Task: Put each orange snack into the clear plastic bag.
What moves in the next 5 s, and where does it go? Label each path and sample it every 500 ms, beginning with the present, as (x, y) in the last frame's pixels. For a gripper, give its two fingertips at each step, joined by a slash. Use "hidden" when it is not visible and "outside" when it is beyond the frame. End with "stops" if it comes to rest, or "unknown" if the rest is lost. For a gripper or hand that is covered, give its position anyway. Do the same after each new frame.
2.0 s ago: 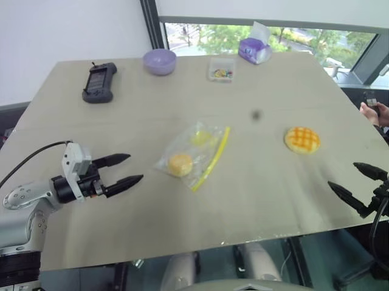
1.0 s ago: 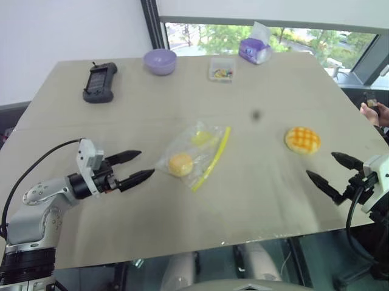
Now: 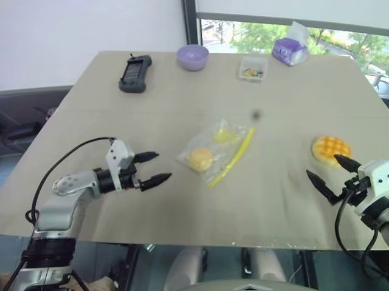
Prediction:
clear plastic bag with yellow zipper: (217, 152) (222, 152) (222, 152) (235, 144) (235, 144) (237, 144) (236, 144) (229, 142) (222, 141) (218, 142) (219, 139)
left gripper: (159, 155)/(172, 174) (174, 136)/(186, 155) (179, 135)/(189, 153) (190, 119)/(202, 134) (185, 147)/(194, 157) (203, 150)/(207, 155) (213, 153)/(214, 154) (206, 148)/(207, 150) (199, 144)/(199, 145) (193, 146)/(194, 147) (177, 146)/(181, 152)
right gripper: (306, 170)/(334, 155) (297, 173)/(326, 159) (290, 177)/(320, 163) (287, 175)/(316, 161) (278, 172)/(305, 156) (277, 173)/(305, 158) (275, 172)/(301, 156) (265, 162)/(286, 143) (256, 153)/(272, 130) (248, 152)/(251, 136) (251, 132)/(249, 128)

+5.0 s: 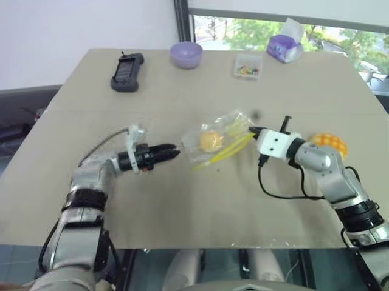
clear plastic bag with yellow zipper: (219, 139) (218, 138) (218, 138) (216, 136) (216, 135) (221, 134) (237, 131) (250, 132) (254, 126) (246, 121) (245, 123)
left gripper: (177, 146)/(181, 152) (206, 134)/(210, 151) (208, 141)/(213, 156) (200, 150)/(204, 165) (197, 151)/(202, 165) (203, 144)/(207, 156) (209, 125)/(211, 131) (218, 114)/(218, 117) (220, 107)/(221, 109) (219, 101)/(219, 104) (221, 105)/(221, 109)
right gripper: (251, 132)/(249, 128) (249, 133)/(246, 127) (249, 133)/(246, 128) (249, 131)/(247, 126) (247, 128)/(246, 122) (250, 129)/(251, 123) (260, 133)/(266, 125) (278, 136)/(285, 132) (284, 136)/(295, 127) (264, 107)/(266, 104) (253, 112)/(255, 109)

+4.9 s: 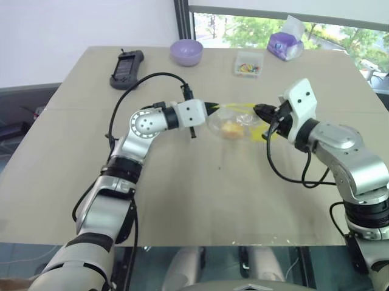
clear plastic bag with yellow zipper: (244, 122) (246, 129) (243, 134) (239, 126) (236, 126) (241, 125) (245, 121) (248, 117) (248, 115) (249, 115) (248, 124)
round orange snack with grid pattern: hidden (329, 145) (325, 144) (324, 143) (322, 142) (321, 141) (323, 142) (323, 140) (318, 134) (296, 124) (273, 131)
left gripper: (219, 104)/(219, 107) (230, 112)/(230, 116) (227, 117)/(225, 121) (222, 122)/(221, 126) (220, 131)/(221, 135) (222, 127)/(224, 131) (218, 120)/(219, 123) (219, 115)/(220, 118) (219, 113)/(220, 116) (221, 113)/(222, 116) (224, 121)/(225, 124)
right gripper: (253, 109)/(255, 105) (253, 127)/(254, 123) (257, 140)/(260, 133) (260, 136)/(263, 129) (253, 135)/(256, 127) (246, 138)/(255, 117) (257, 138)/(274, 115) (284, 134)/(305, 118) (303, 136)/(318, 129) (297, 130)/(310, 127) (277, 135)/(287, 130)

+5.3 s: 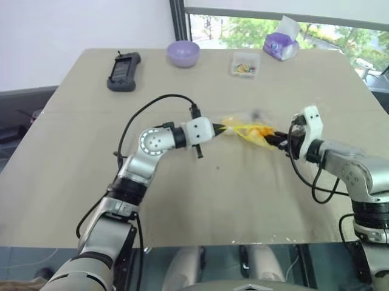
clear plastic bag with yellow zipper: (248, 129) (246, 125) (245, 119) (245, 115) (250, 102) (253, 99) (246, 135) (252, 136) stops
round orange snack with grid pattern: (260, 135) (248, 124) (247, 120) (247, 116) (256, 103) (263, 100) (254, 133) hidden hidden hidden hidden
left gripper: (226, 126)/(226, 129) (224, 124)/(224, 127) (218, 114)/(219, 117) (216, 107)/(217, 110) (219, 90)/(220, 94) (221, 86)/(222, 90) (219, 128)/(220, 131) (226, 122)/(227, 127) stops
right gripper: (264, 138)/(274, 132) (250, 127)/(262, 123) (260, 132)/(274, 120) (268, 128)/(277, 112) (280, 104)/(284, 94) (289, 102)/(292, 95) (260, 154)/(267, 143) (223, 130)/(226, 116) (223, 130)/(226, 116) (223, 128)/(225, 118) (228, 127)/(229, 123)

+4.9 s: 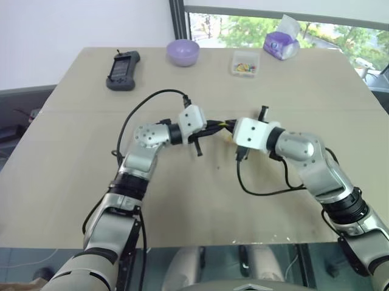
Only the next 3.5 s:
clear plastic bag with yellow zipper: (251, 135) (250, 135) (248, 134) (243, 133) (244, 133) (243, 133) (247, 124) (253, 109)
round orange snack with grid pattern: hidden (257, 134) (255, 135) (250, 135) (251, 135) (251, 135) (259, 126) (270, 113)
left gripper: (224, 122)/(226, 126) (227, 124)/(228, 128) (223, 122)/(224, 126) (213, 117)/(214, 120) (214, 116)/(215, 120) (214, 117)/(215, 121) (217, 105)/(218, 109) (221, 86)/(222, 90)
right gripper: (224, 125)/(225, 121) (245, 133)/(247, 129) (275, 138)/(277, 134) (298, 138)/(300, 134) (282, 139)/(287, 131) (263, 146)/(271, 135) (274, 126)/(277, 120) (289, 90)/(291, 85)

